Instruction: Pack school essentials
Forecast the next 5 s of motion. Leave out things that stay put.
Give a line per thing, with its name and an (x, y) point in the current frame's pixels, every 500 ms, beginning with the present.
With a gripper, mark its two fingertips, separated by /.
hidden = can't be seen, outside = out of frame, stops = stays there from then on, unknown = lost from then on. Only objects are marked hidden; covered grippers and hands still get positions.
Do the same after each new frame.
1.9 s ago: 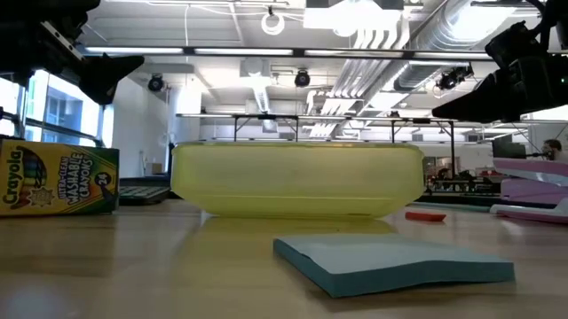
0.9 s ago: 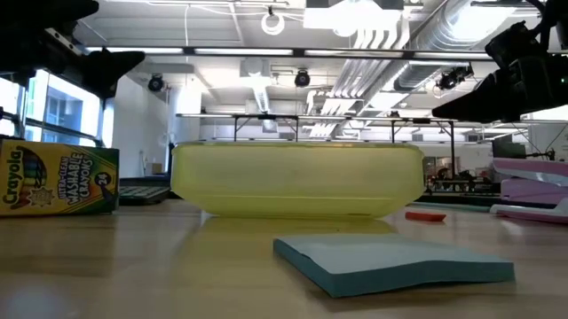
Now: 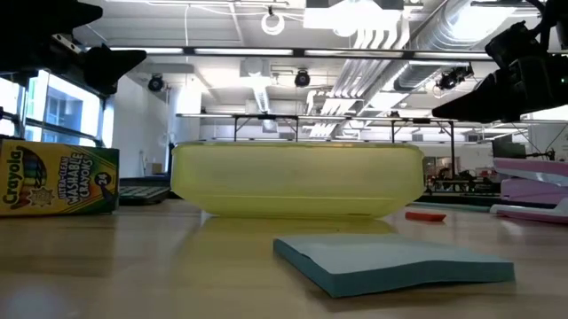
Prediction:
robot's left gripper: (143, 53)/(101, 15) (143, 47)/(100, 9) (141, 38)/outside (142, 39)/outside (149, 10)/outside (167, 68)/(159, 39) (132, 117)/(127, 99) (109, 146)/(111, 135) (94, 164)/(92, 162) (81, 175)/(77, 176) (81, 175)/(79, 176)

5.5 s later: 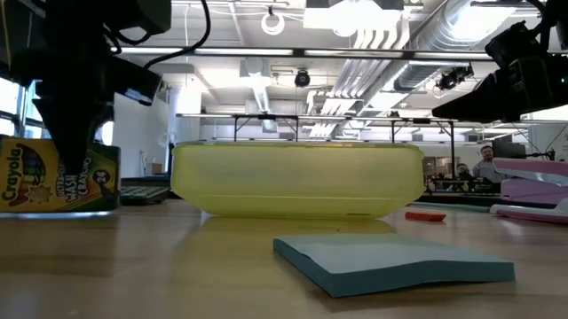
Crayola crayon box: (57, 175) (151, 99) (230, 42) (246, 69) (263, 95) (273, 117) (271, 132) (270, 161) (269, 180) stops
translucent yellow pencil case: (297, 180) (297, 180) (297, 180) (297, 180) (297, 180) (297, 180) (297, 181) (297, 194) (297, 204) stops
robot's left gripper: (84, 171)/(81, 171) (177, 91)/(175, 85) (249, 24)/(246, 13) (268, 58)/(266, 43) (278, 105)/(276, 92) (278, 110)/(276, 97) (279, 132)/(277, 120) (278, 147)/(276, 133) (277, 156)/(275, 142) (275, 133)/(272, 118) (257, 49)/(253, 32)

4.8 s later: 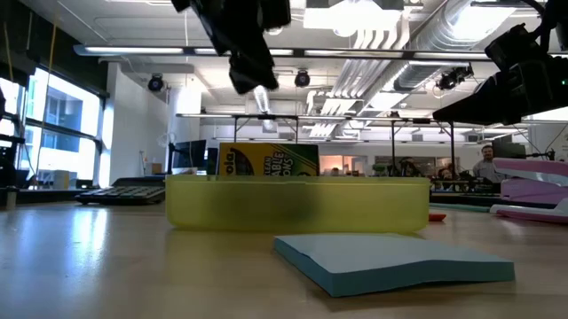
Crayola crayon box: (269, 180) (269, 180) (269, 180) (269, 180) (269, 180) (269, 180) (269, 180) (269, 180) (269, 180) (270, 174) (284, 137)
translucent yellow pencil case: (297, 204) (297, 204) (297, 204) (297, 204) (297, 204) (297, 204) (297, 204) (297, 204) (297, 204) (297, 197) (297, 184)
robot's left gripper: (273, 83)/(268, 65) (235, 19)/(228, 3) (240, 29)/(234, 14) (247, 20)/(244, 7) (248, 22)/(245, 11) (246, 31)/(247, 22) stops
robot's right gripper: (432, 117)/(432, 117) (432, 117)/(432, 117) (433, 113)/(433, 113) (427, 61)/(427, 61) (406, 45)/(406, 46) (374, 92)/(372, 97) (318, 113)/(314, 116) (292, 142)/(288, 144) (302, 159)/(298, 160) (300, 157)/(298, 158) (313, 108)/(311, 115)

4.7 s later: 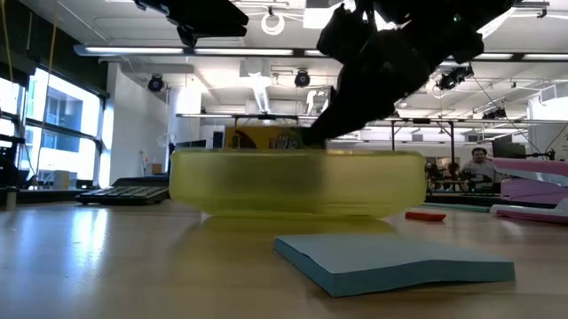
Crayola crayon box: (273, 162) (291, 121) (282, 141) (280, 163) (279, 186) (277, 208) stops
translucent yellow pencil case: (297, 183) (297, 185) (297, 185) (297, 191) (297, 197) (296, 203) (296, 192) stops
robot's right gripper: (305, 139)/(303, 142) (321, 95)/(320, 106) (309, 115)/(310, 130) (309, 157)/(313, 171) (312, 162)/(318, 184) (317, 153)/(324, 173) (336, 108)/(336, 131) (350, 101)/(343, 118) (363, 55)/(350, 73) (370, 29)/(359, 53) (352, 56)/(342, 79)

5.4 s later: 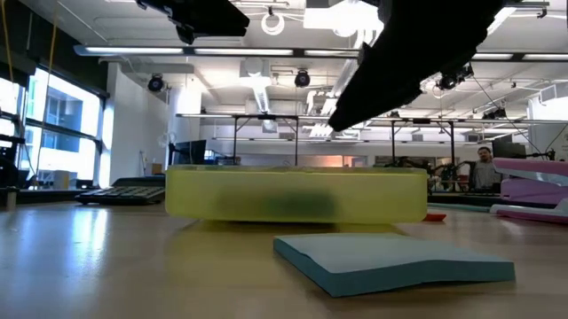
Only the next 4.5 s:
blue sticky note pad: (387, 262) (387, 262) (387, 262) (385, 262) (384, 261) (380, 245) (375, 206) (370, 167) (341, 135) (296, 107)
robot's right gripper: (342, 113)/(335, 127) (361, 96)/(347, 112) (414, 120)/(362, 146) (411, 162)/(337, 174) (420, 252)/(346, 220) (434, 299)/(353, 248) (442, 295)/(364, 251) (453, 243)/(367, 219) (328, 118)/(317, 114) (292, 114)/(293, 112)

